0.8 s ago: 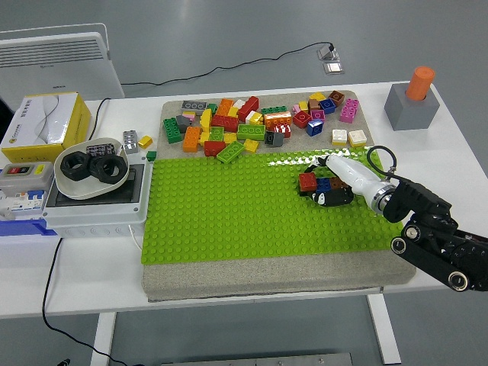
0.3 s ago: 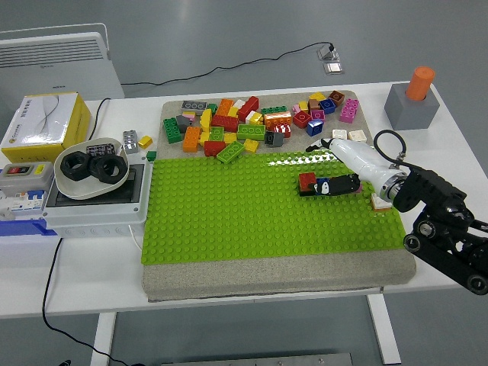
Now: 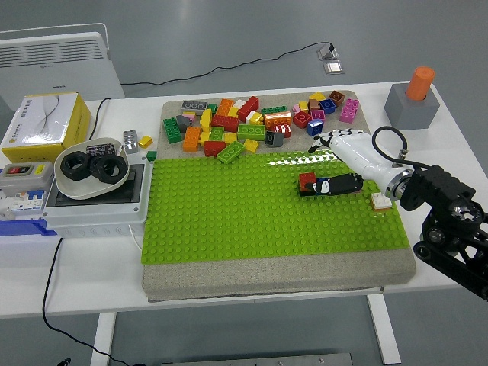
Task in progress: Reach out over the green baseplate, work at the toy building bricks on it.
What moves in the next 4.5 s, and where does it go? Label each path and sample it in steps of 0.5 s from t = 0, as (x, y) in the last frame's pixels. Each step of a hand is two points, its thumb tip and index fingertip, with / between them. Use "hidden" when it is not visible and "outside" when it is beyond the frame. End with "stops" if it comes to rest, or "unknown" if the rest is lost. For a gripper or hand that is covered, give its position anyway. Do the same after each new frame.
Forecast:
white and black five-fingered robot hand: (307, 185)/(310, 151) (302, 191)/(307, 168) (301, 194)/(308, 177) (301, 195)/(308, 178) (304, 191)/(309, 176) (324, 180)/(327, 164) (370, 192)/(369, 171) (390, 208)/(385, 183) (387, 210)/(381, 184) (385, 210)/(380, 184)

